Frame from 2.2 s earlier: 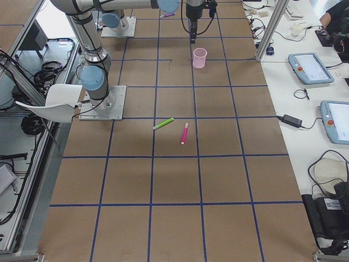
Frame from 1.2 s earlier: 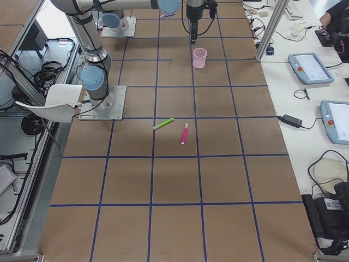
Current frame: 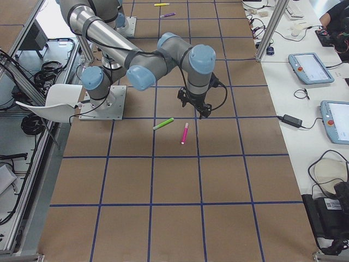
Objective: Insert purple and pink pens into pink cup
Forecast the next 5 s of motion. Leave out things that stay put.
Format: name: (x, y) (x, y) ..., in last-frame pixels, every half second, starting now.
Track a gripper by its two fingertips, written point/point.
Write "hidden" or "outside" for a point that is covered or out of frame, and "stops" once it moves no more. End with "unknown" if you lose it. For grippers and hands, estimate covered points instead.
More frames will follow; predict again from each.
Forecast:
pink pen: (184, 133) hidden hidden hidden (184, 133) (184, 133) (184, 133) (188, 114) (191, 95) (195, 78) (197, 68)
robot's left gripper: outside outside outside/(180, 1) (174, 3)/(178, 8) (172, 7)/(177, 11) (171, 10)/(176, 14) (171, 13)/(175, 16) (171, 14)/(174, 16) (172, 15)/(173, 16) (173, 14)/(173, 14) (174, 12)/(174, 13)
robot's right gripper: (185, 107)/(201, 118) (187, 129)/(203, 136) (182, 135)/(198, 139) (179, 138)/(195, 141) (178, 140)/(193, 140) (178, 139)/(191, 139) (182, 139)/(187, 139) (183, 138)/(186, 138) (188, 114)/(191, 115) (193, 73)/(196, 74) (196, 49)/(199, 50)

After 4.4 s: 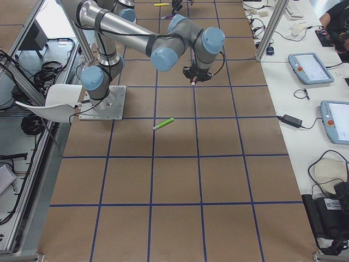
pink pen: (194, 80) (196, 71) (198, 61) (200, 51) (201, 54) (201, 56) (200, 57) stops
robot's left gripper: (172, 14)/(173, 15) (173, 12)/(174, 13) (175, 11)/(176, 11) (177, 9)/(178, 9) (177, 8)/(178, 9) (179, 6)/(179, 7) (181, 2)/(182, 3) outside (199, 7)/(200, 8) (201, 20)/(202, 20) (203, 28)/(205, 29)
robot's right gripper: (191, 83)/(195, 84) (196, 53)/(198, 54) (197, 46)/(199, 47) (198, 52)/(200, 53) (198, 49)/(201, 50) (196, 50)/(199, 51) (195, 49)/(202, 51) (203, 40)/(216, 44) (199, 37)/(208, 46) (191, 38)/(194, 49) (194, 36)/(196, 47)

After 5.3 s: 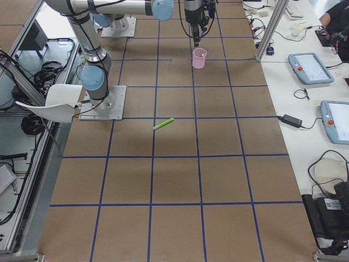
purple pen: hidden (203, 41) (202, 44) (201, 48) (201, 52) stops
robot's left gripper: (204, 31)/(206, 31) (206, 34)/(207, 34) (205, 37)/(206, 37) (203, 40)/(205, 40) (203, 41)/(204, 41) (202, 38)/(206, 40) (202, 28)/(209, 32) (195, 6)/(200, 12) outside outside outside

